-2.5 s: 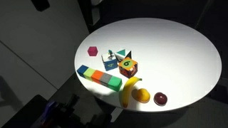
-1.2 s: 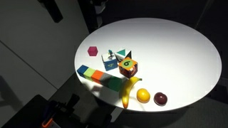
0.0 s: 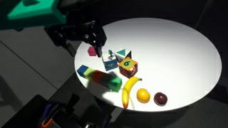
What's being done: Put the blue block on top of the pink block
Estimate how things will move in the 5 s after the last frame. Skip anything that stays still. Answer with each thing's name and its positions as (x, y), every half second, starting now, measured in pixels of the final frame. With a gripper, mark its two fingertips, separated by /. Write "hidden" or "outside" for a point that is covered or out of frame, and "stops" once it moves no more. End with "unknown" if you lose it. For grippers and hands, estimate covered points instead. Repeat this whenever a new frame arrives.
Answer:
gripper: (100, 57)/(76, 56) (97, 64)/(76, 62) (97, 65)/(77, 63) (97, 65)/(77, 63) (96, 69)/(76, 67) (94, 69)/(75, 69) (93, 71)/(76, 72) (92, 69)/(76, 72) (91, 65)/(76, 71) (91, 65)/(77, 73) (90, 65)/(78, 74)

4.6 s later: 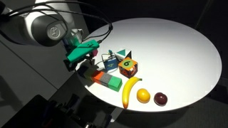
blue block: (83, 71) (83, 71) (83, 71) (83, 71) (83, 71) (83, 71) (83, 71) (83, 71) (83, 71) (84, 69) (84, 66)
gripper: (91, 65)/(77, 73) (90, 65)/(79, 75) (90, 65)/(79, 75) (90, 65)/(79, 75) (89, 66)/(78, 75) (88, 64)/(77, 73) (88, 64)/(78, 74) (89, 66)/(80, 75) (88, 69)/(83, 74) (88, 68)/(83, 73) (89, 66)/(82, 70)

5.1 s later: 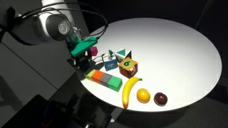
blue block: (84, 66) (85, 63) (85, 60) (86, 57) (87, 53) (87, 49) stops
gripper: (89, 65)/(82, 70) (88, 62)/(81, 66) (89, 59)/(82, 62) (91, 56)/(83, 59) (90, 52)/(83, 54) (91, 48)/(84, 50) (92, 48)/(85, 49) (92, 49)/(85, 49) (92, 49)/(85, 49) (92, 49)/(85, 49) (91, 46)/(85, 47)

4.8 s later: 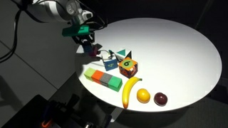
gripper: (91, 47)/(85, 48) (92, 46)/(85, 47) (93, 47)/(86, 47) (94, 47)/(88, 48) (95, 47)/(87, 48) (94, 45)/(83, 46) (91, 41)/(80, 42) (90, 36)/(78, 37) (89, 33)/(76, 34) (90, 32)/(78, 33) (86, 36)/(73, 36)

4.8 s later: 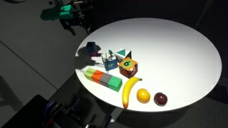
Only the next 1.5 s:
gripper: (89, 35)/(76, 35) (82, 37)/(68, 36) (78, 35)/(63, 34) (75, 28)/(60, 27)

